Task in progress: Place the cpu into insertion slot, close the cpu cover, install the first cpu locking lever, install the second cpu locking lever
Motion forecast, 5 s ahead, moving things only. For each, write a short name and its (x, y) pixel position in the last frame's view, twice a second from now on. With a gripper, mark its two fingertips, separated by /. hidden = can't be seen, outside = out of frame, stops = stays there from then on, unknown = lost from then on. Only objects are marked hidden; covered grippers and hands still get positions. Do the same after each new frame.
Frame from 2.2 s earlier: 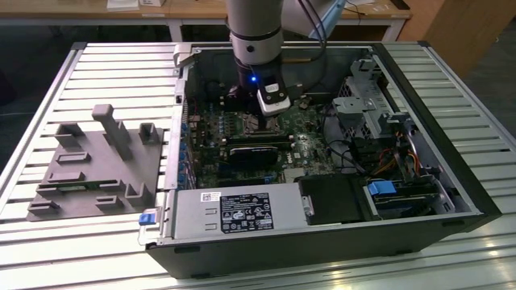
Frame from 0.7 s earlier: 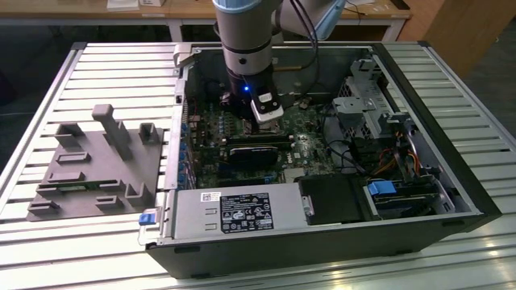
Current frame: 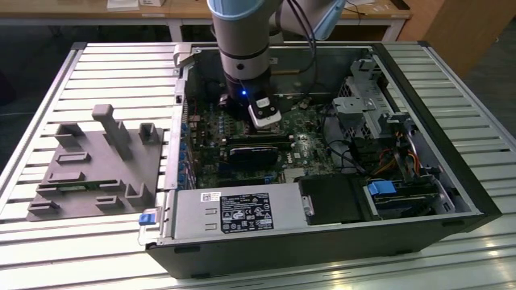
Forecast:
gripper: (255, 130)/(255, 130) (253, 131)/(253, 131) (251, 132)/(251, 132) (250, 132)/(250, 132) (249, 134)/(249, 134) (248, 133)/(248, 133) (247, 133)/(247, 133) (246, 134)/(246, 134) stops

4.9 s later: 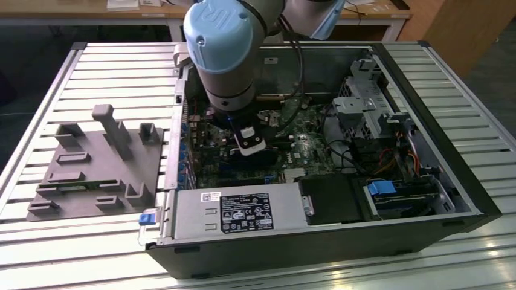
gripper: (242, 135)/(242, 135) (242, 133)/(242, 133) (243, 130)/(243, 130) (249, 130)/(249, 130) (256, 130)/(256, 130) (261, 129)/(261, 129) (263, 129)/(263, 129) (263, 126)/(263, 126) stops

